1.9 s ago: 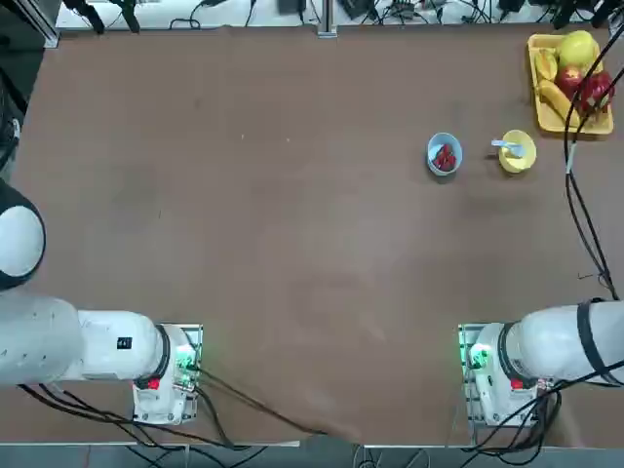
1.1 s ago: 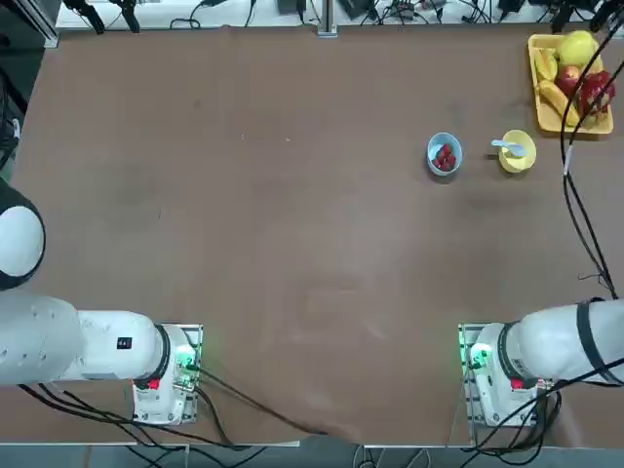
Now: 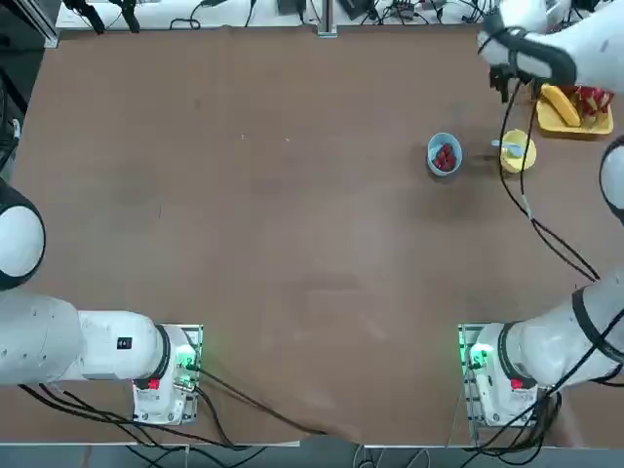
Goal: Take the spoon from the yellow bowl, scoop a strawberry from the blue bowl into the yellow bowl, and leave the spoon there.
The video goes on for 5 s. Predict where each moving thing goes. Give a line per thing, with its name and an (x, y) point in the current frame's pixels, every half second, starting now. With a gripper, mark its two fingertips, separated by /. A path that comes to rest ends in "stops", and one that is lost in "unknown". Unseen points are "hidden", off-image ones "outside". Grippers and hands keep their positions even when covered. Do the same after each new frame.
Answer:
right gripper: (505, 101)/(535, 95) (484, 123)/(511, 115) (483, 135)/(508, 124) (482, 144)/(505, 133) (487, 150)/(506, 137) (490, 152)/(507, 138) (490, 152)/(507, 138) (496, 148)/(506, 141) (500, 146)/(505, 142) stops

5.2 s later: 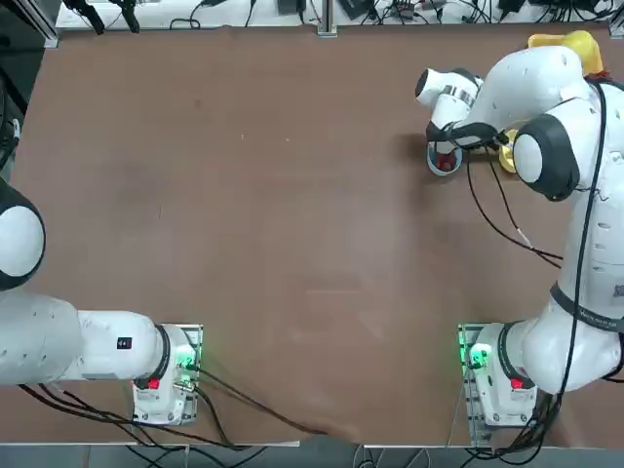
light blue plastic spoon: (510, 147) (511, 145) (512, 144) hidden (517, 114) (495, 109) (465, 109) (444, 119) (436, 131) (440, 138) (442, 141)
right gripper: (501, 144)/(505, 141) (505, 140)/(509, 137) (509, 137)/(513, 134) (512, 124)/(516, 122) (511, 108)/(516, 105) (491, 96)/(496, 95) (463, 95)/(468, 94) (443, 104)/(448, 104) (435, 116)/(440, 116) (437, 124)/(442, 124) (439, 128)/(444, 128)

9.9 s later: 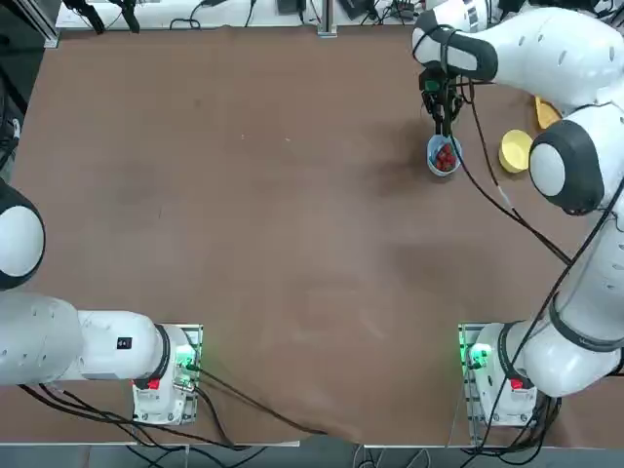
right gripper: (441, 136)/(446, 136) (441, 137)/(446, 136) (441, 138)/(446, 137) (440, 139)/(444, 138) (437, 140)/(442, 139) (435, 141)/(440, 140) (434, 143)/(438, 142) (433, 146)/(438, 145) (434, 149)/(439, 148) stops

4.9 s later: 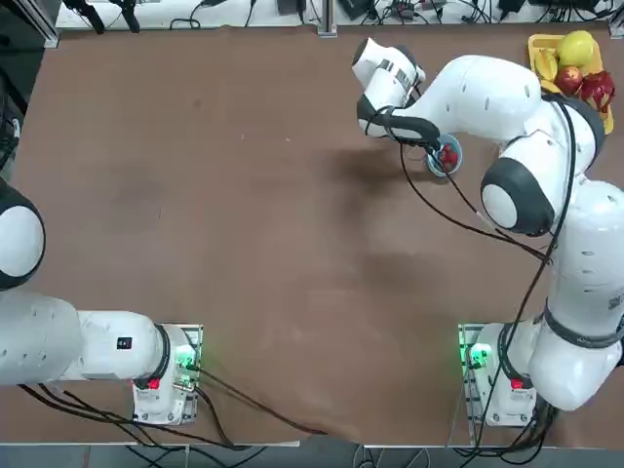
light blue plastic spoon: (439, 156) (440, 157) (440, 158) (440, 158) (441, 159) (441, 158) (442, 157) (442, 155) (447, 150) (458, 141) (487, 131)
red strawberry: (446, 157) (446, 156) (447, 156) (449, 157) (451, 158) (452, 158) (452, 158) (452, 157) (456, 154) (468, 145) (495, 135)
right gripper: (434, 151)/(438, 149) (433, 152)/(437, 150) (433, 154)/(437, 151) (433, 154)/(437, 151) (434, 154)/(438, 151) (434, 154)/(438, 151) (433, 153)/(437, 150) (433, 151)/(437, 148) (436, 146)/(440, 143) (448, 138)/(452, 135) (478, 127)/(482, 125)

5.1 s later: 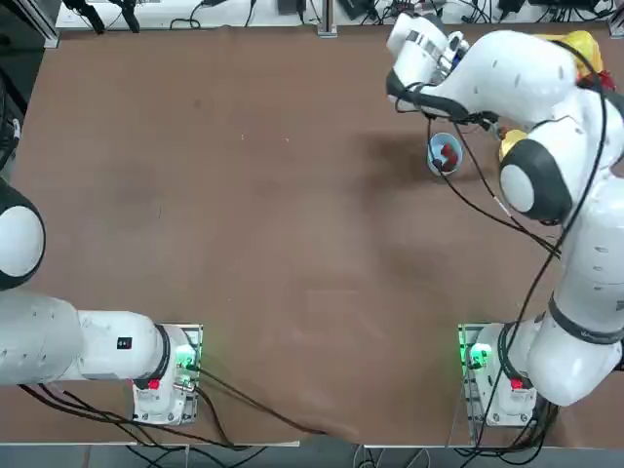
light blue plastic spoon: (495, 129) (514, 135) (518, 139) (523, 143) (526, 139) (527, 128) (524, 131) (521, 136) (520, 138) hidden hidden
red strawberry: (503, 133) (520, 139) (521, 148) (522, 157) (523, 162) (523, 162) (523, 162) (523, 162) (523, 162) hidden hidden
right gripper: (487, 125)/(491, 122) (508, 127)/(513, 124) (514, 128)/(519, 125) (520, 129)/(525, 127) (525, 125)/(529, 123) (527, 115)/(531, 113) (522, 120)/(527, 118) (518, 126)/(523, 123) (515, 133)/(520, 130) (506, 135)/(516, 128) (494, 132)/(511, 120)

